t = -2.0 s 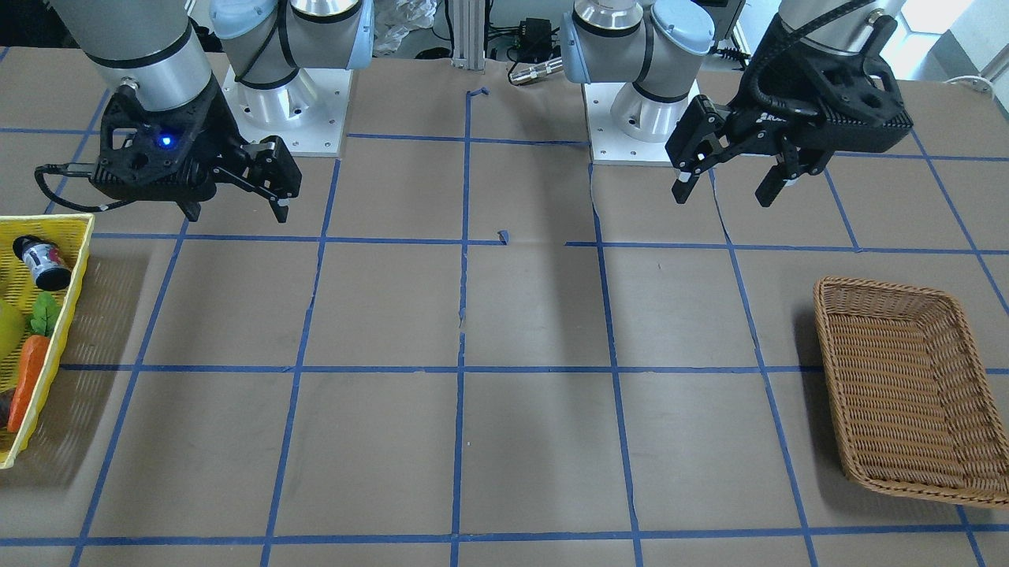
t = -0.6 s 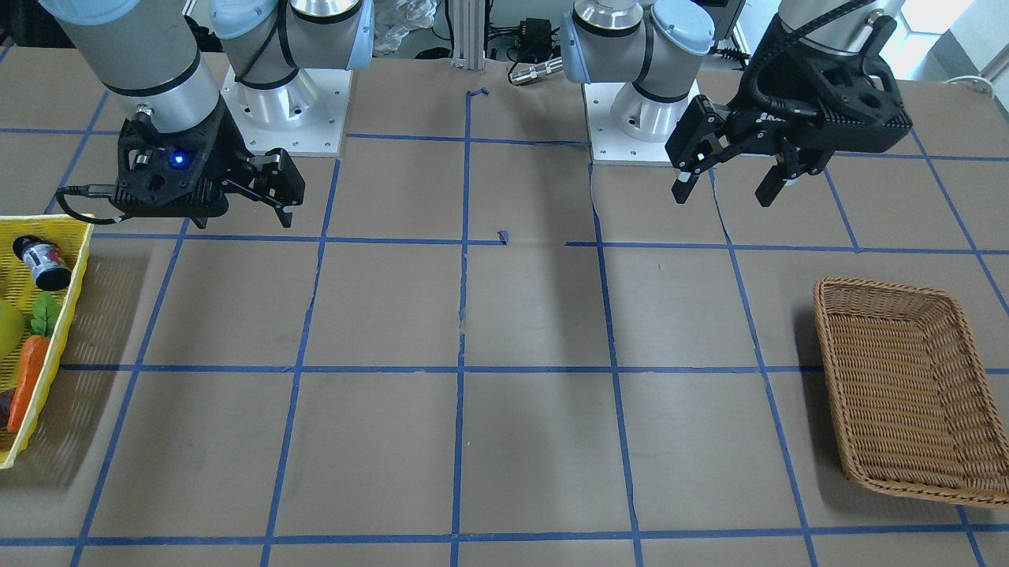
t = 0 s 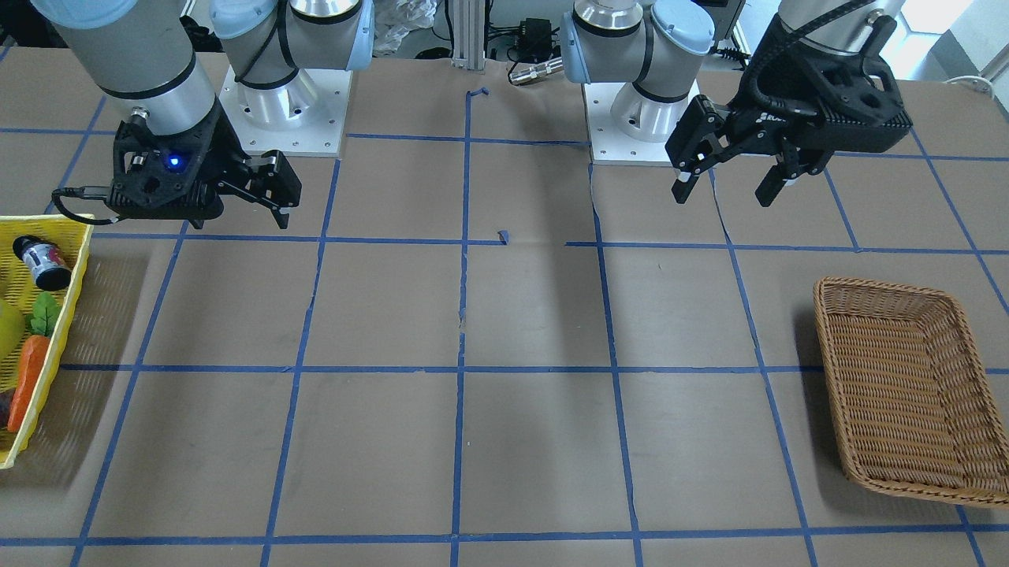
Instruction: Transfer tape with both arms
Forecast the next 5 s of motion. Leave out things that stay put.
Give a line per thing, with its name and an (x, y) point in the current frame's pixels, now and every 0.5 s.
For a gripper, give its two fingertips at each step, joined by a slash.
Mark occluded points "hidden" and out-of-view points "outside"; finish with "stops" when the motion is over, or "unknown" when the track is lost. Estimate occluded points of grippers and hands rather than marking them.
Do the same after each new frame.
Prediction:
robot's right gripper: (278, 224)/(201, 224) (269, 229)/(192, 227) (273, 230)/(196, 229) (277, 234)/(200, 234) (270, 258)/(193, 259) (179, 283)/(102, 275) (44, 320)/outside (5, 336)/outside outside outside (7, 359)/outside

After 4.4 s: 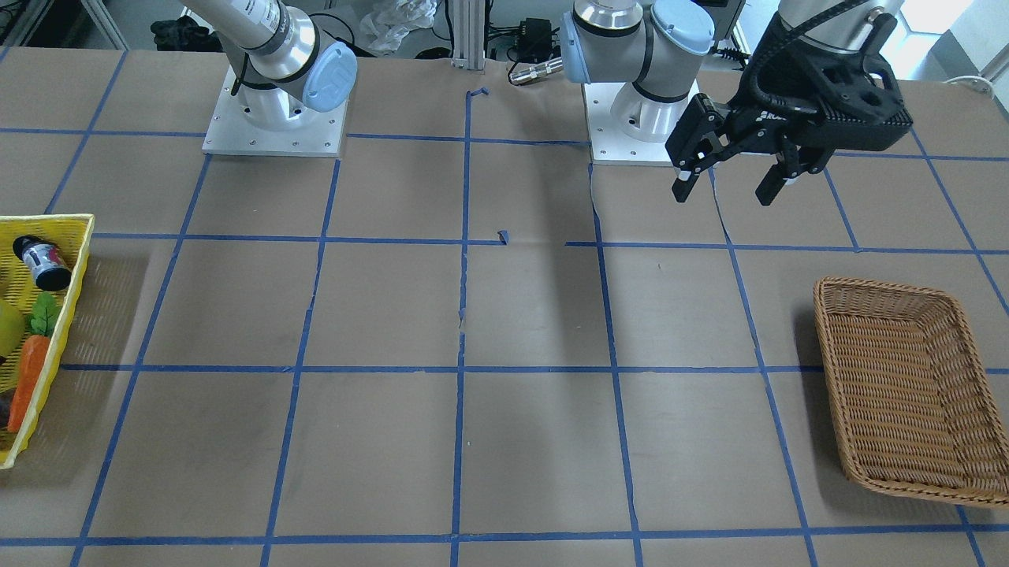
yellow tape roll: (3, 326) hidden hidden hidden hidden hidden (332, 398) (409, 385) (464, 376) stops
robot's left gripper: (756, 201)/(680, 198) (756, 201)/(681, 198) (756, 201)/(681, 198) (756, 201)/(680, 198) (756, 201)/(681, 198) (756, 201)/(681, 198) (757, 200)/(681, 197) (762, 194)/(686, 191) (763, 193)/(687, 190) (765, 199)/(688, 194) (696, 275)/(625, 275)
robot's right gripper: outside (8, 361)/outside outside outside (31, 345)/(17, 338) (265, 401)/(253, 393) (424, 406)/(413, 398) (483, 388)/(472, 380) (496, 387)/(477, 373) (445, 391)/(388, 360) (311, 336)/(237, 318)

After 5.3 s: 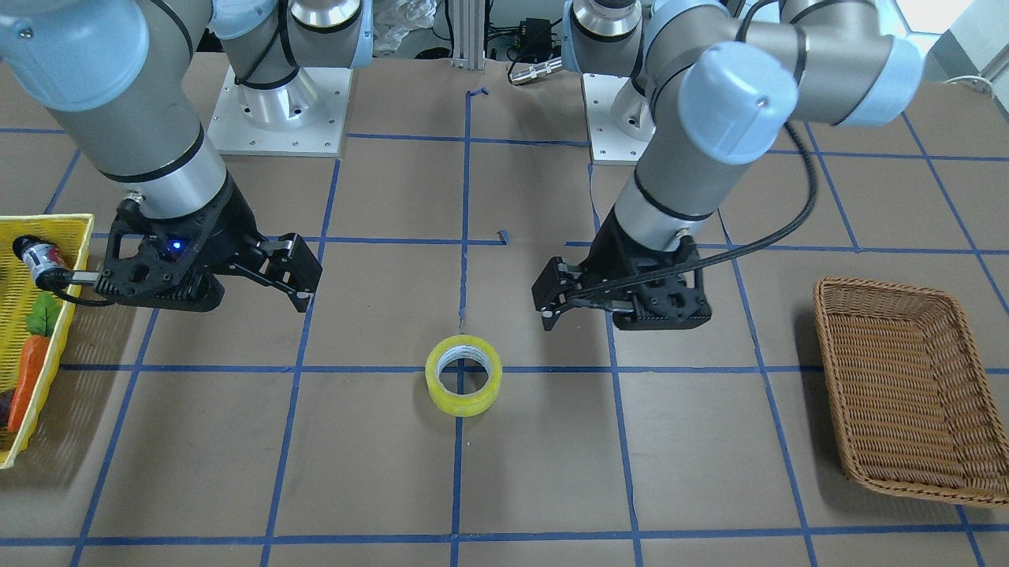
yellow tape roll: (464, 376) (464, 376) (464, 376) (464, 376) (464, 376) (464, 376) (475, 383) (551, 384) (692, 375) (807, 369) (852, 381)
robot's left gripper: (621, 319)/(554, 320) (566, 338)/(502, 339) (557, 345)/(494, 346) (548, 351)/(490, 351) (529, 374)/(474, 372) (506, 384)/(466, 383) (495, 386)/(482, 385) (581, 381)/(567, 380) (776, 377)/(762, 375) (906, 368)/(892, 364) (938, 390)/(924, 386)
robot's right gripper: (304, 305)/(226, 299) (306, 288)/(227, 285) (306, 284)/(228, 281) (309, 282)/(231, 279) (311, 282)/(233, 279) (312, 280)/(236, 278) (312, 279)/(235, 277) (314, 276)/(239, 274) (313, 278)/(238, 275) (311, 283)/(235, 280) (305, 292)/(228, 289)

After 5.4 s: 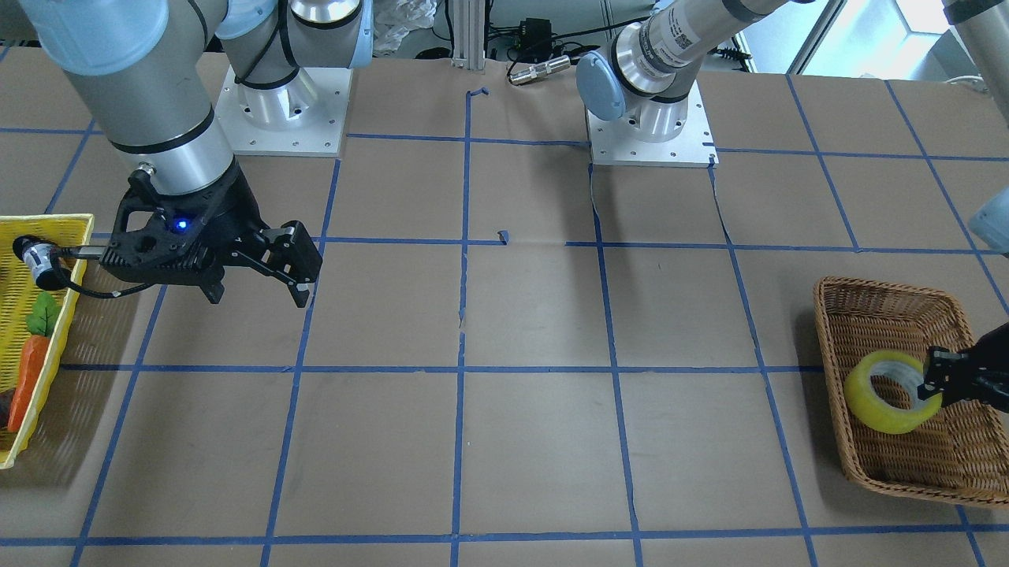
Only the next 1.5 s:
robot's left gripper: (935, 401)/(915, 394) (965, 401)/(904, 383) (896, 371)/(829, 359) (765, 307)/(692, 304)
robot's right gripper: (302, 303)/(223, 300) (304, 296)/(226, 293) (284, 276)/(203, 270) (277, 259)/(193, 251)

